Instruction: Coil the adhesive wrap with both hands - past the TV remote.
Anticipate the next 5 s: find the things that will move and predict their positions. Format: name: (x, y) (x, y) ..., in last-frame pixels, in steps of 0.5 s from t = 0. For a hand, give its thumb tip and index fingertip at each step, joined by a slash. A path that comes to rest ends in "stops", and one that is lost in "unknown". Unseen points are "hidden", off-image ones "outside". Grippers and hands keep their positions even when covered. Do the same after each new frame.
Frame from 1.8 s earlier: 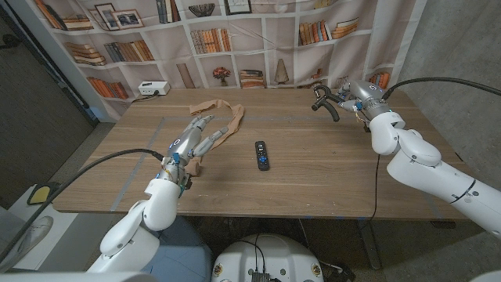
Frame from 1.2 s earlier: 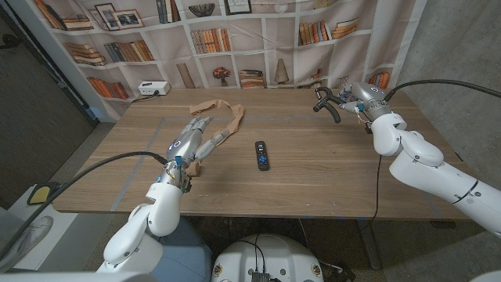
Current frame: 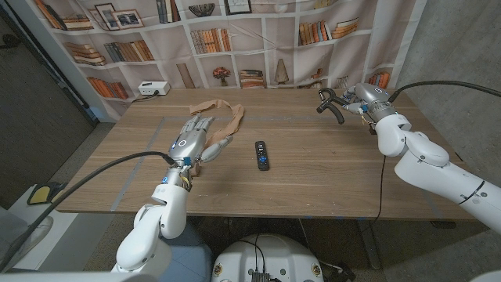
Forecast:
left robot hand: (233, 137)/(214, 118) (234, 139)/(216, 118) (232, 142)/(215, 120) (230, 144)/(213, 122) (228, 147)/(213, 125) (226, 149)/(212, 127) (225, 152)/(212, 130) (222, 155)/(212, 133) (218, 160)/(210, 135) (213, 163)/(208, 138) (209, 164)/(206, 139)

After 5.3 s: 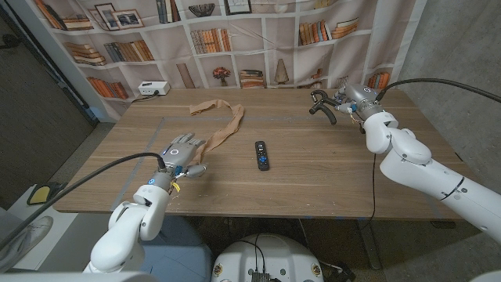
left robot hand: (207, 165)/(205, 140) (205, 166)/(203, 142) (203, 168)/(200, 144) (201, 171)/(199, 147) (199, 175)/(196, 150) (198, 179)/(195, 154) (197, 182)/(194, 156) (196, 183)/(193, 158) stops

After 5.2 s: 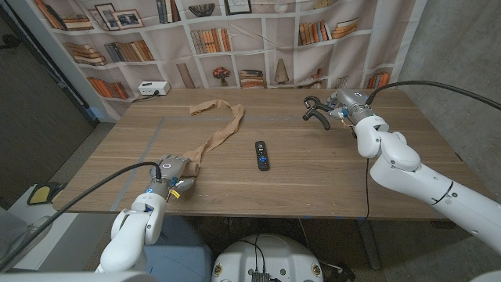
tan adhesive bandage wrap: (218, 136) (217, 137) (217, 137) (218, 137) (218, 135) (218, 132) (219, 130) (219, 127) (217, 123) (216, 120) (216, 115)
left robot hand: (193, 180)/(189, 160) (195, 178)/(189, 161) (195, 178)/(192, 160) (198, 179)/(196, 159) (202, 171)/(198, 153) (205, 164)/(200, 146) (208, 155)/(202, 138) (210, 146)/(204, 128) (212, 137)/(205, 119) (213, 128)/(207, 110) (214, 120)/(207, 102)

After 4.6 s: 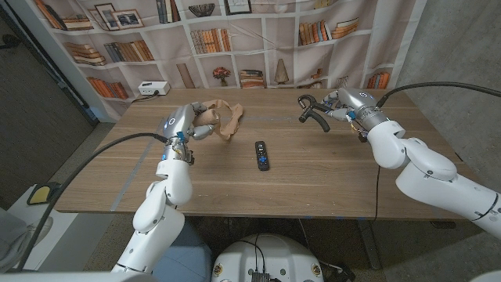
tan adhesive bandage wrap: (216, 119) (216, 114) (218, 110) (220, 105) (221, 101) (222, 98) (225, 96) (228, 93) (233, 92) (237, 91) (242, 91)
black hand grip strengthener: (315, 111) (308, 113) (304, 115) (300, 118) (297, 121) (294, 124) (290, 126) (285, 129) (281, 130) (276, 130) (272, 131)
left robot hand: (214, 126)/(207, 108) (214, 118)/(207, 101) (215, 112)/(207, 95) (217, 105)/(209, 88) (218, 100)/(209, 83) (220, 96)/(211, 79) (225, 93)/(216, 76) (230, 91)/(223, 73) (236, 89)/(230, 70) (242, 87)/(236, 68) (248, 85)/(243, 66)
right robot hand: (326, 114)/(324, 105) (320, 116)/(317, 107) (315, 117)/(312, 108) (312, 119)/(307, 111) (308, 122)/(303, 113) (305, 124)/(300, 115) (300, 126)/(295, 118) (295, 128)/(290, 120) (291, 129)/(285, 120) (286, 130)/(281, 120) (282, 130)/(276, 120)

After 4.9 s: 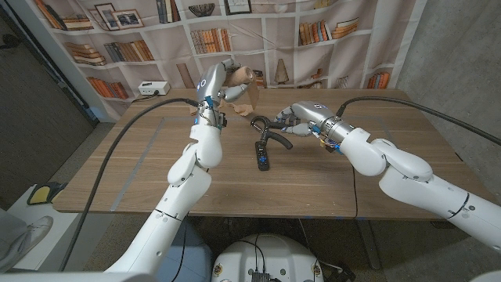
tan adhesive bandage wrap: (241, 91) (246, 90) (252, 91) (258, 90) (261, 90) (265, 91) stops
black hand grip strengthener: (272, 131) (268, 130) (265, 132) (262, 134) (260, 133) (258, 132) (257, 128) (261, 124) (265, 120) (270, 116) (273, 110)
left robot hand: (247, 85)/(241, 67) (255, 85)/(250, 65) (264, 87)/(261, 66) (271, 87)/(268, 64) (275, 88)/(272, 65) (280, 88)/(277, 65) (283, 89)/(280, 65) (284, 89)/(282, 64) stops
right robot hand: (283, 130)/(277, 121) (279, 129)/(272, 120) (276, 131)/(269, 121) (272, 133)/(266, 123) (270, 132)/(264, 122) (268, 131)/(262, 121) (267, 128)/(261, 119) (271, 123)/(266, 114) (277, 119)/(273, 109) (282, 114)/(278, 105) (284, 109)/(282, 100)

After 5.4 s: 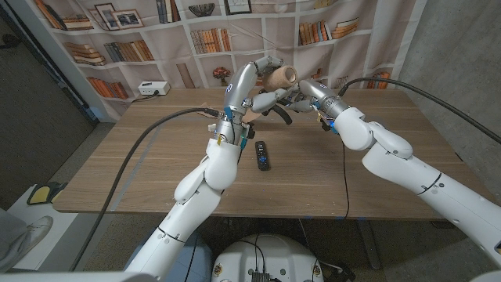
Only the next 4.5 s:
black hand grip strengthener: (275, 107) (276, 104) (278, 100) (279, 95) (281, 86) (283, 79) (285, 75) (287, 74) stops
left robot hand: (286, 92)/(283, 63) (286, 96)/(284, 67) (287, 100)/(285, 73) (287, 103)/(284, 76) (286, 106)/(281, 79) (285, 110)/(279, 84) (282, 116)/(274, 92) (278, 122)/(267, 101) (275, 128)/(261, 110) (261, 127)/(247, 110)
right robot hand: (286, 107)/(284, 96) (288, 103)/(287, 92) (289, 100)/(288, 89) (292, 96)/(289, 84) (294, 90)/(291, 77) (295, 85)/(293, 73) (297, 83)/(295, 71) (298, 81)/(297, 69) (300, 80)/(300, 67) (302, 81)/(301, 69)

